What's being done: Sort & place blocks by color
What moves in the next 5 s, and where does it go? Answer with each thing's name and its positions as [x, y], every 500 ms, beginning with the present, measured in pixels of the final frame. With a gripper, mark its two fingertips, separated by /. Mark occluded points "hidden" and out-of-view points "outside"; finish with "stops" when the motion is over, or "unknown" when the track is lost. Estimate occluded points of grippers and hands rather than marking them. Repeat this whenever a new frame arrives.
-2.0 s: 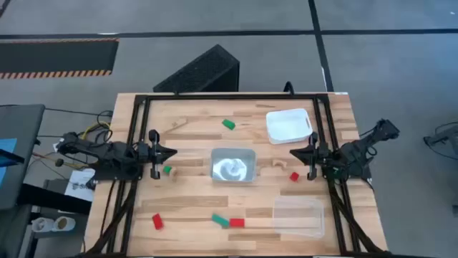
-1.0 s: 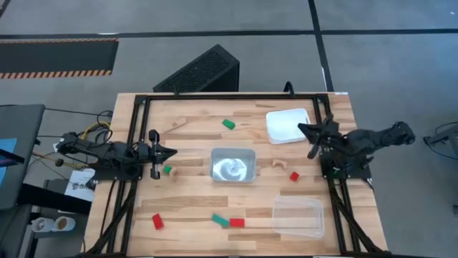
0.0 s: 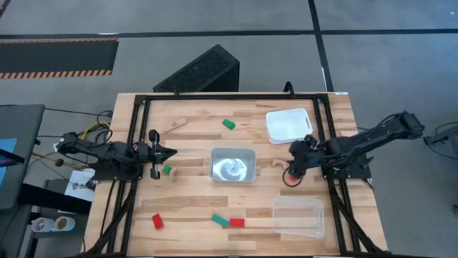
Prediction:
wooden arch block: [279, 163] [279, 163] hidden hidden hidden hidden hidden hidden [286, 130] stops
robot's right gripper: [286, 162]/[292, 151] [279, 168]/[284, 157] [277, 169]/[281, 159] [277, 159]/[279, 155] [286, 121]/[291, 119] [284, 125]/[290, 122] [274, 126]/[282, 120] [252, 143]/[255, 132] [237, 152]/[239, 140] [233, 154]/[235, 142] [233, 155]/[234, 143]

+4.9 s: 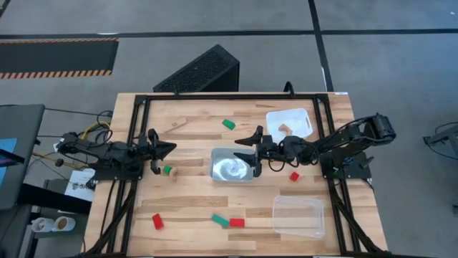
robot's left gripper: [177, 146]/[177, 146] [175, 141]/[175, 141] [175, 142]/[175, 142] [173, 147]/[173, 149] [184, 150]/[184, 155] [193, 159]/[193, 165] [183, 170]/[184, 175] [179, 168]/[181, 179] [175, 168]/[178, 179] [173, 163]/[177, 174] [176, 162]/[178, 172]
robot's right gripper: [233, 154]/[235, 142] [233, 157]/[234, 145] [234, 160]/[234, 148] [234, 158]/[234, 146] [234, 161]/[234, 149] [234, 162]/[235, 150] [239, 165]/[239, 152] stops

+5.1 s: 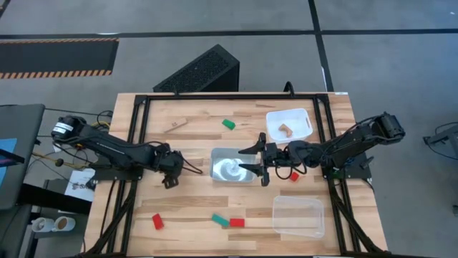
small green block: hidden hidden [167, 170] hidden hidden hidden hidden hidden hidden [180, 168] [189, 167]
plain wooden block: hidden [173, 174] [173, 174] [173, 174] hidden [190, 173] stops
robot's left gripper: [175, 163]/[177, 173] [175, 162]/[177, 171] [160, 161]/[163, 171] [166, 162]/[169, 171] [167, 164]/[170, 173] [163, 160]/[168, 167] [158, 164]/[164, 171] [161, 166]/[165, 172] [170, 169]/[173, 173] [179, 163]/[181, 168] [190, 163]/[192, 168]

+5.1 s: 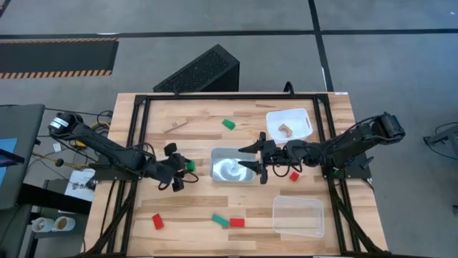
small green block: [190, 166] [202, 165] [205, 163] [208, 166] [214, 167] [219, 153] [220, 142] [219, 134] [222, 140] [227, 151] [230, 159]
robot's left gripper: [192, 163]/[193, 169] [205, 161]/[205, 168] [207, 159]/[207, 166] [208, 163]/[209, 170] [217, 162]/[218, 169] [221, 147]/[222, 154] [222, 140]/[223, 147] [221, 131]/[221, 137] [224, 133]/[224, 139] [233, 154]/[231, 160] [233, 157]/[232, 163]
robot's right gripper: [238, 163]/[238, 150] [236, 156]/[238, 146] [233, 156]/[235, 147] [237, 166]/[235, 157] [238, 170]/[236, 160] [236, 155]/[235, 146] [237, 147]/[236, 138] [238, 127]/[239, 119] [239, 122]/[240, 114] [237, 128]/[238, 120] [238, 124]/[238, 115]

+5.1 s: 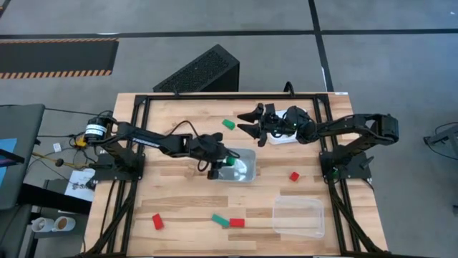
robot's left gripper: [232, 157]/[232, 163] [229, 157]/[228, 164] [227, 155]/[228, 165] [225, 147]/[226, 161] [205, 154]/[206, 166] [197, 153]/[197, 164] [188, 152]/[186, 163] [186, 151]/[185, 161] [188, 153]/[187, 163] [191, 155]/[190, 165] [191, 154]/[191, 164]
robot's right gripper: [237, 125]/[237, 116] [239, 145]/[236, 136] [251, 153]/[248, 141] [254, 155]/[251, 142] [253, 148]/[251, 136] [242, 141]/[242, 129] [239, 142]/[239, 130] [238, 142]/[238, 131] [238, 146]/[239, 135] [239, 152]/[240, 141] [239, 154]/[240, 143]

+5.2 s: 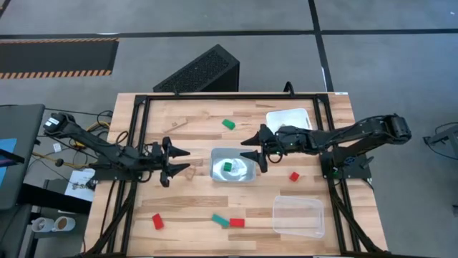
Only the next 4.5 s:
robot's left gripper: [190, 154]/[190, 164] [188, 152]/[188, 162] [188, 151]/[189, 161] [189, 145]/[190, 155] [190, 149]/[190, 159] [190, 152]/[190, 162] stops
robot's right gripper: [240, 155]/[241, 144] [244, 160]/[246, 149] [248, 167]/[251, 156] [247, 165]/[251, 154] [248, 163]/[251, 152] [261, 161]/[265, 150] [290, 172]/[296, 163] [294, 180]/[299, 170] stops

